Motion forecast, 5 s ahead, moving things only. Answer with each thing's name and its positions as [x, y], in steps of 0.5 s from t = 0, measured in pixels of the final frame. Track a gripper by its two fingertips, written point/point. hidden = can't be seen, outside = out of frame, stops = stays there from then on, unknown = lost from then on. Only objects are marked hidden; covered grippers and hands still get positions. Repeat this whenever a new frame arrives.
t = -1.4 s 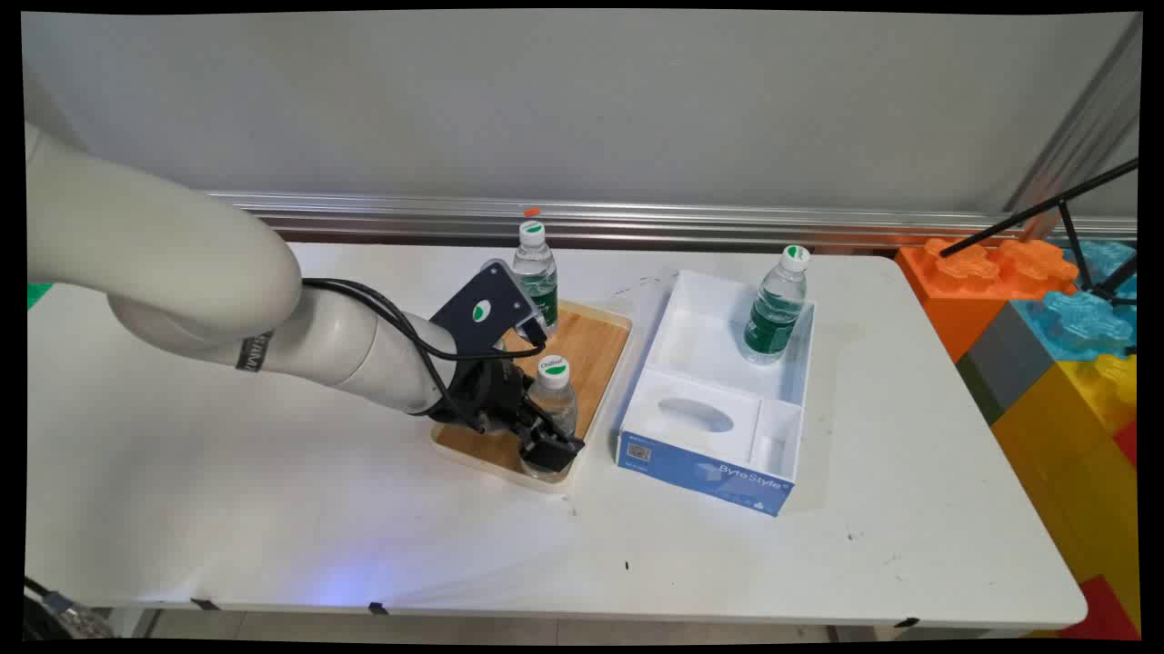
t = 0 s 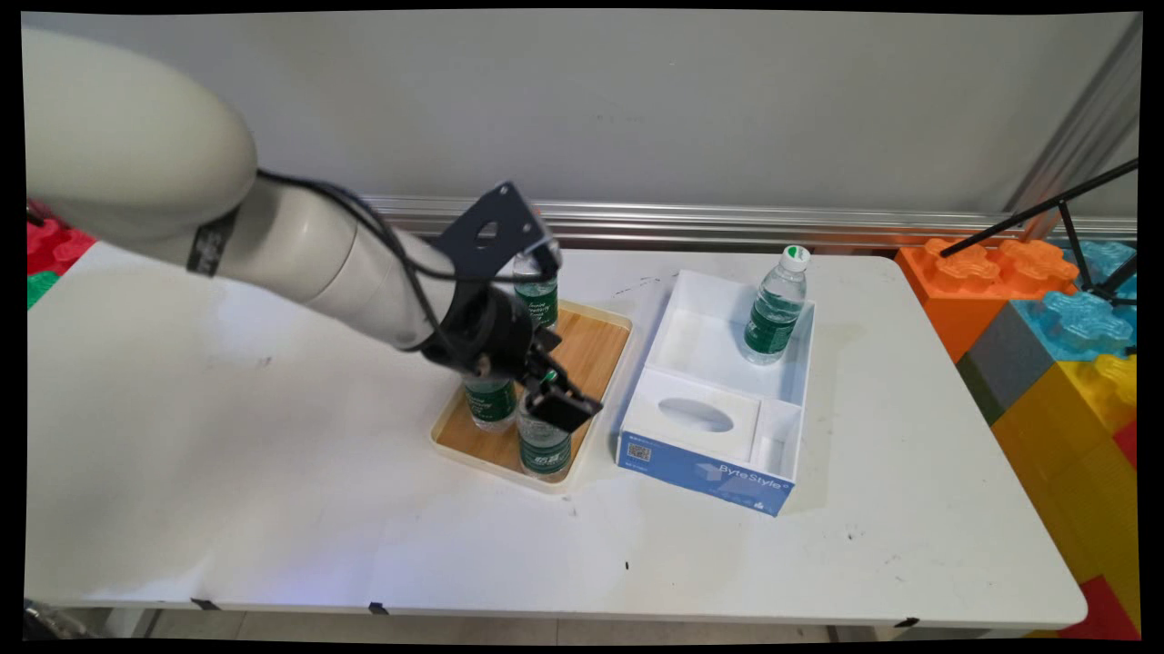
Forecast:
water bottle with green label: [775, 309] [775, 309] [775, 309] [775, 309] [775, 309] [775, 309] [776, 306] [777, 304] [779, 262] [755, 224] [706, 202]
black robot gripper: [584, 418]/[580, 392] [631, 350]/[621, 334] [674, 298]/[663, 289] [719, 293]/[706, 282] [751, 309]/[744, 291] [779, 323]/[772, 294] [786, 321]/[780, 290] [793, 318]/[789, 285] [797, 279]/[793, 247] [778, 240]/[771, 210] [732, 217]/[724, 189]

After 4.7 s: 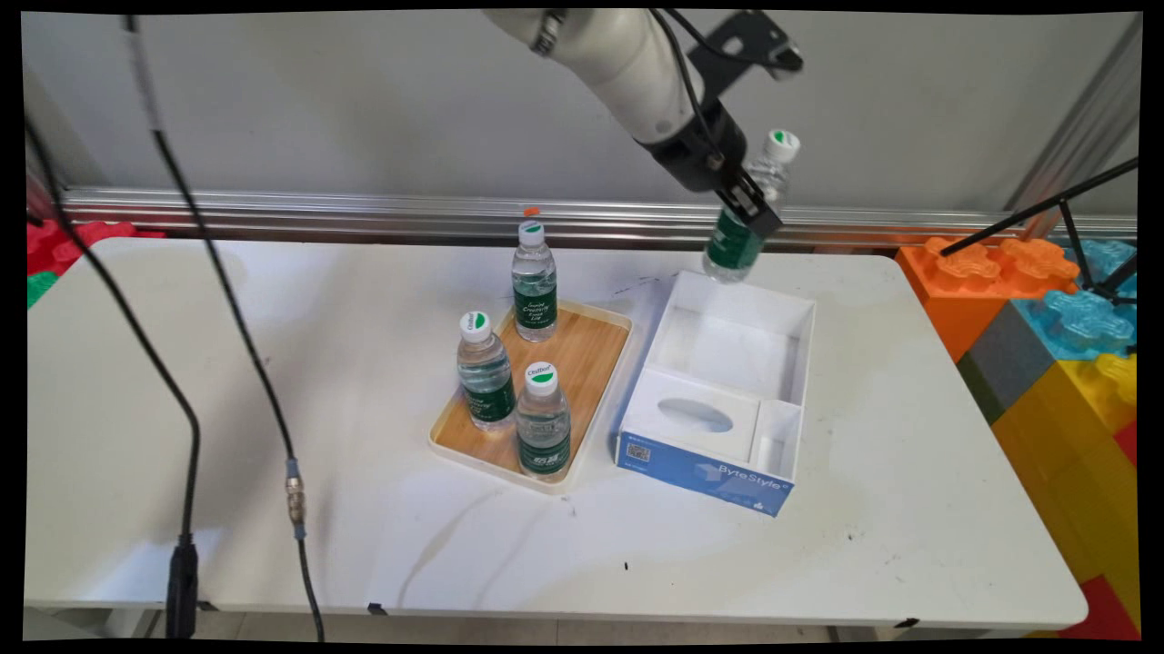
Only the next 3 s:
water bottle with green label: [748, 211] [687, 200] [655, 227] [637, 254] [622, 276] [615, 287] [613, 292]
black robot gripper: [771, 227]/[764, 198] [714, 214]/[705, 187] [684, 240]/[673, 213] [670, 264]/[655, 238] [657, 285]/[640, 260] [647, 298]/[633, 271] [646, 303]/[631, 276]

